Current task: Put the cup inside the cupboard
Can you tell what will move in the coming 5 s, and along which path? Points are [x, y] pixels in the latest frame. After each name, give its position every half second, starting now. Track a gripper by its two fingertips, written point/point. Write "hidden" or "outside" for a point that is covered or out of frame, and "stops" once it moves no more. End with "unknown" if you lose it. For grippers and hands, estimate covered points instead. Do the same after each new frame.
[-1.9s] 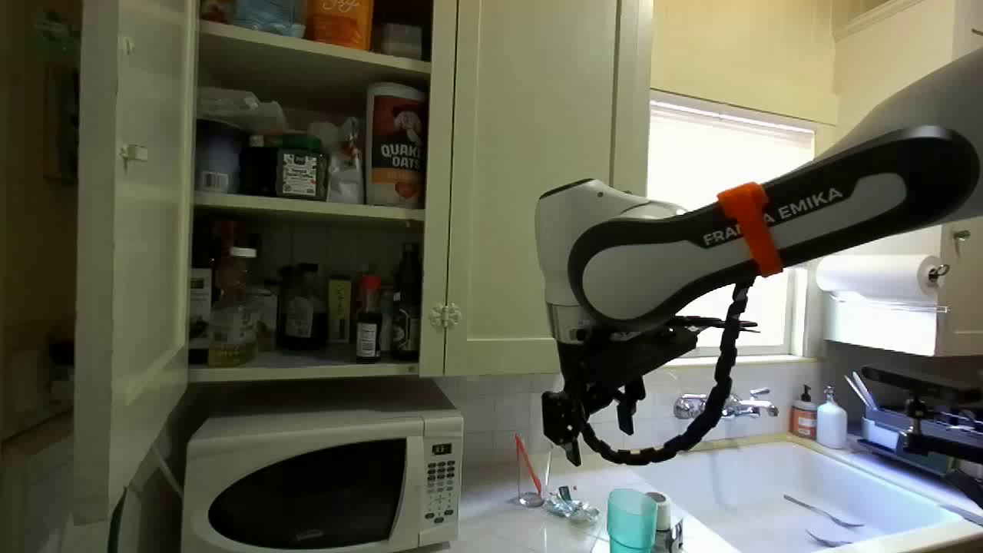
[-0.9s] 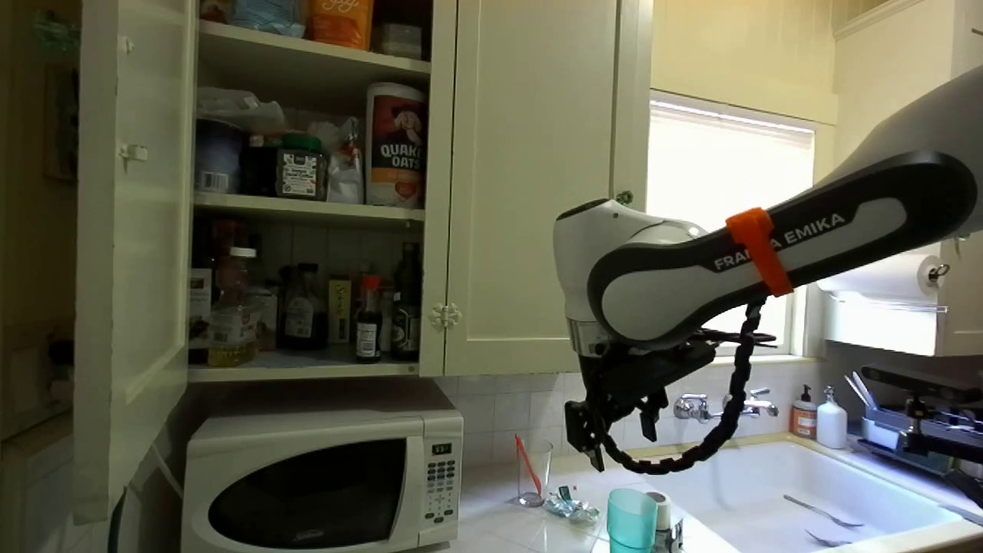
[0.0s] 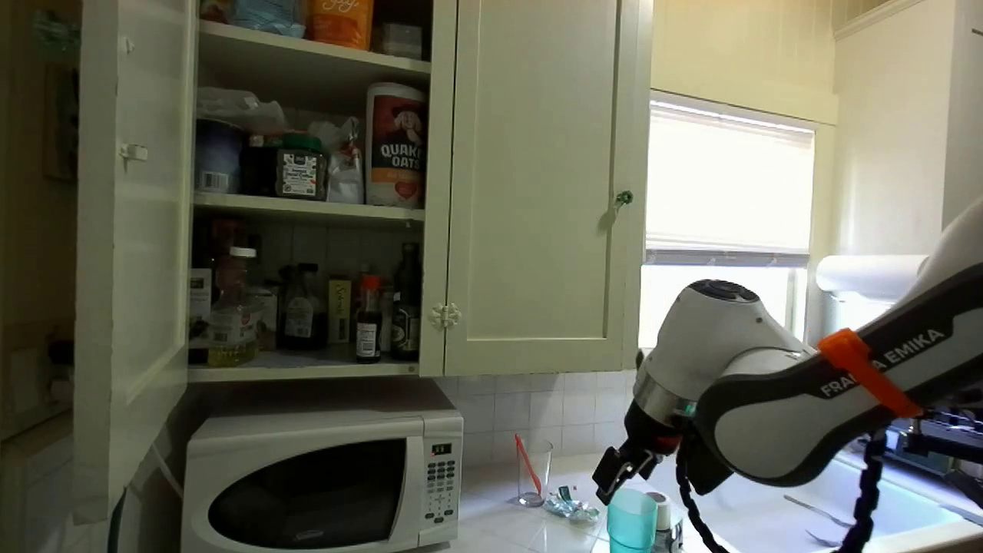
gripper: [640, 474]/[604, 498] [629, 469]/[591, 483] [651, 477]/[609, 485] [665, 513]/[622, 519] outside outside outside outside outside outside outside

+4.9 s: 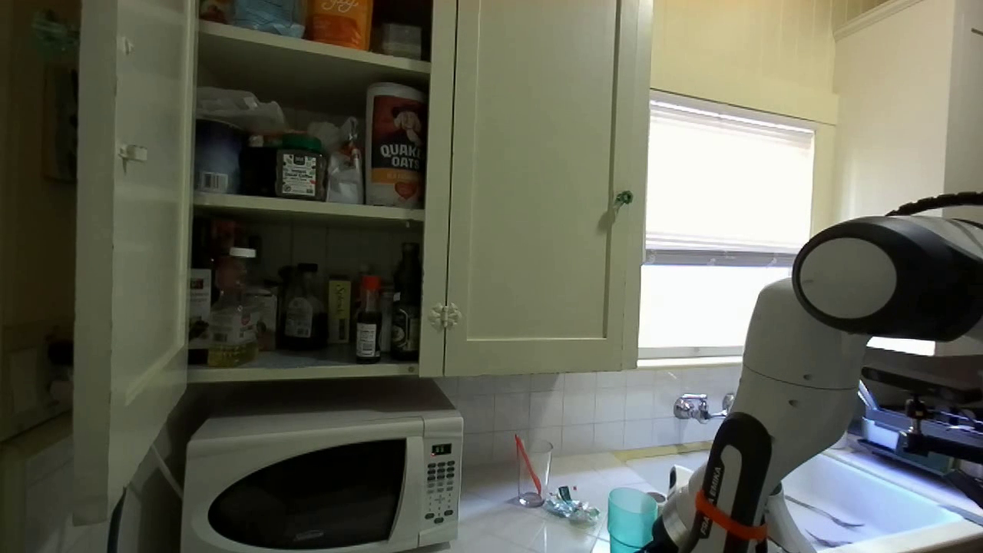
translucent teal plastic cup: [631, 531] [633, 530] [632, 530] [631, 530] [632, 530] [630, 528] [606, 501] [562, 443] [502, 391] [487, 379] [478, 379]
gripper: outside [659, 551]/outside outside outside outside outside [623, 533]/outside [576, 461]/[553, 487] [502, 408]/[473, 422] [492, 408]/[463, 421] [488, 409]/[459, 422]

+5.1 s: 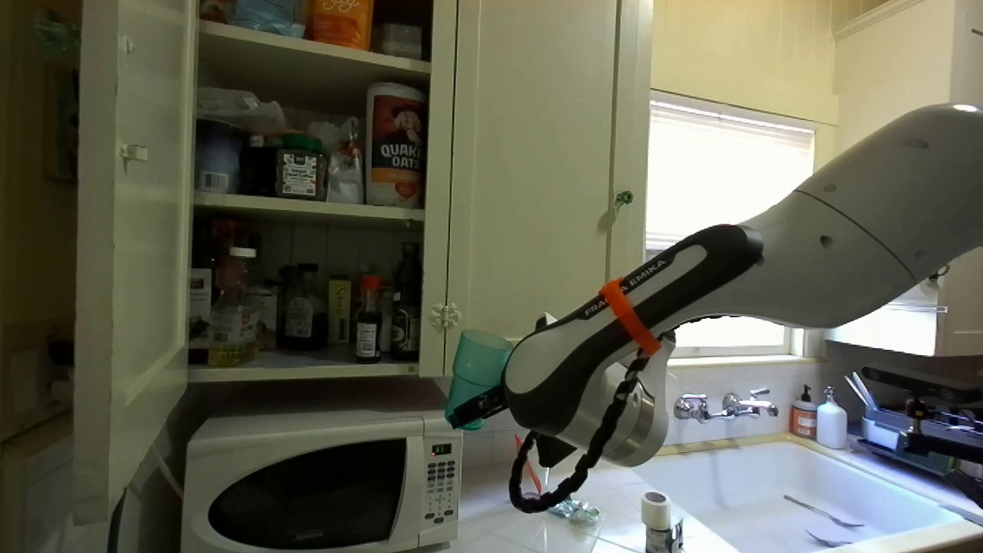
translucent teal plastic cup: [476, 379] [423, 365] [393, 338] [330, 324] [326, 321] [326, 319] [323, 318] [315, 320] stops
gripper: [484, 408]/[454, 421] [431, 395]/[399, 408] [405, 365]/[376, 376] [345, 351]/[310, 364] [354, 347]/[321, 358] [367, 339]/[334, 348] [345, 344]/[310, 355] [345, 342]/[312, 357] [343, 338]/[309, 352] [346, 338]/[313, 351] [350, 345]/[317, 358]

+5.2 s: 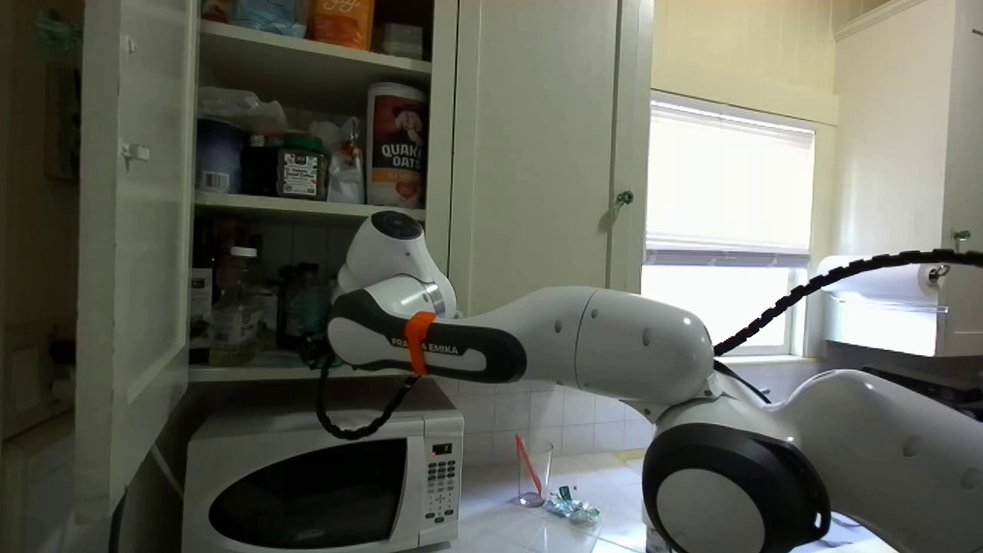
gripper: [349, 349]/[316, 363] [343, 350]/[310, 365] [336, 344]/[305, 361] [336, 340]/[305, 357] [340, 341]/[310, 358] [340, 346]/[309, 362] [333, 344]/[300, 360] stops

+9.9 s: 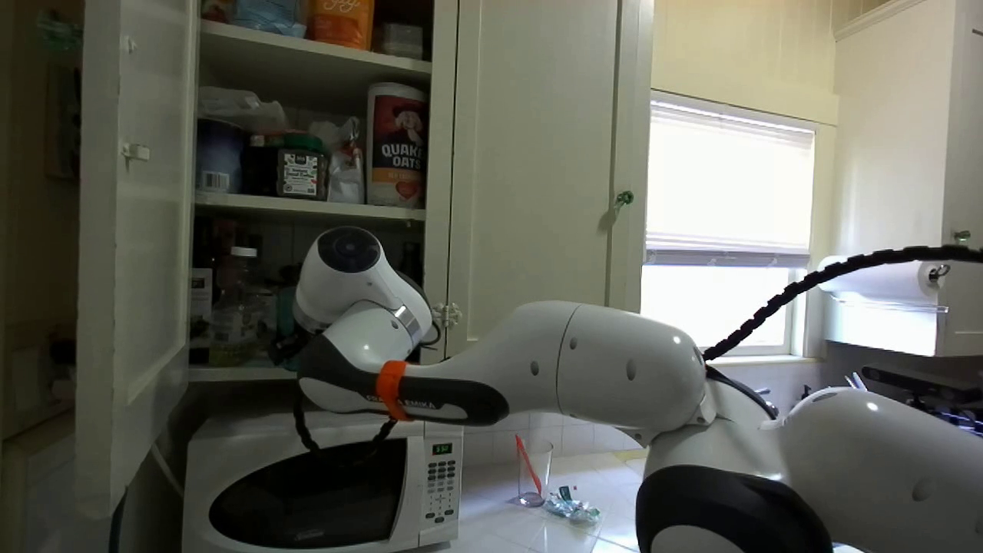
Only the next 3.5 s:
gripper: [332, 331]/[291, 355] [334, 315]/[297, 334] [341, 323]/[305, 341] [341, 325]/[301, 345] [341, 328]/[297, 350] [339, 343]/[294, 364] [329, 369]/[278, 391] [312, 396]/[253, 411]

